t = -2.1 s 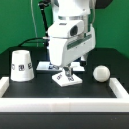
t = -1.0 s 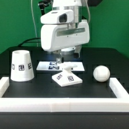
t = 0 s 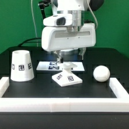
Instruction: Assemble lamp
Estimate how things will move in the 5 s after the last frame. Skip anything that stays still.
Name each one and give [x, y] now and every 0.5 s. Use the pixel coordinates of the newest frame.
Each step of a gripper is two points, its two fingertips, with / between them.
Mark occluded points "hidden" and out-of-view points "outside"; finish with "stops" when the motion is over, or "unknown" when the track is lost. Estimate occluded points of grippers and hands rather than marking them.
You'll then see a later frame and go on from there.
white lamp base: [67, 75] [67, 75] [67, 75] [67, 75] [67, 76] [68, 77] [74, 83] [80, 85] [91, 86] [101, 89] [104, 91]
gripper: [62, 63]/[78, 60] [58, 64]/[74, 62] [58, 67]/[74, 64] [60, 69]/[75, 66] [61, 69]/[73, 66] [62, 70]/[75, 68] [70, 78]/[83, 75] [70, 78]/[85, 76] [83, 80]/[101, 78] [94, 83]/[112, 81] [95, 84]/[113, 83]

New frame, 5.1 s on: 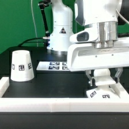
gripper: [95, 85]/[113, 83] [92, 85]/[115, 83] [88, 71]/[111, 69] [88, 63]/[110, 61] [90, 64]/[112, 63] [90, 66]/[110, 65] [90, 65]/[111, 64] [90, 65]/[110, 64] [92, 65]/[111, 64] [93, 66]/[112, 66] [92, 71]/[111, 70]

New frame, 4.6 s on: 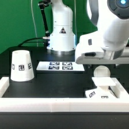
white light bulb: [102, 73] [102, 73] [102, 73] [101, 73] [98, 66] [97, 61] [96, 55] [94, 50] [91, 52] [91, 52] [96, 53]
gripper: [93, 67]/[112, 67] [92, 71]/[112, 71] [91, 75]/[110, 76] [93, 75]/[108, 76] [89, 70]/[105, 69] [87, 63]/[105, 61] [84, 60]/[102, 57] [84, 54]/[103, 52] [81, 50]/[101, 49] [82, 52]/[101, 51] [86, 52]/[105, 52]

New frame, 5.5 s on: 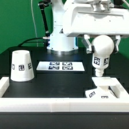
white light bulb: [102, 54] [103, 55] [105, 57] [106, 59] [106, 61] [105, 64] [105, 66] stops
gripper: [94, 52]/[113, 52] [95, 52]/[114, 53] [96, 55]/[114, 56] [99, 56]/[117, 56] [98, 59]/[116, 59] [96, 63]/[114, 63] [95, 63]/[116, 64] [95, 61]/[117, 62] [96, 52]/[118, 53] [94, 58]/[115, 57] [97, 61]/[117, 58]

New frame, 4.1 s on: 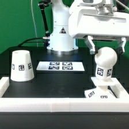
white lamp base: [102, 92] [102, 92] [102, 92] [102, 92] [102, 92] [104, 91] [105, 91] stops
white light bulb: [105, 66] [105, 66] [106, 66] [106, 66] [106, 66] [106, 66] [106, 65] [108, 65] stops
gripper: [96, 53]/[118, 53] [94, 59]/[115, 57] [96, 62]/[117, 59] [95, 62]/[116, 59] [97, 62]/[115, 59] [96, 61]/[117, 59] [97, 60]/[117, 60] [101, 58]/[117, 61] [101, 59]/[118, 62] [98, 60]/[123, 60] [97, 61]/[122, 59]

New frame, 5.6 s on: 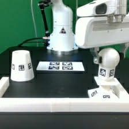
gripper: [100, 62]/[118, 59] [105, 64]/[115, 60] [107, 64]/[112, 61] [104, 64]/[113, 61] [98, 63]/[116, 61] [95, 62]/[115, 62] [95, 61]/[115, 63] [99, 60]/[115, 65] [98, 60]/[118, 65] [97, 63]/[122, 64] [96, 65]/[121, 63]

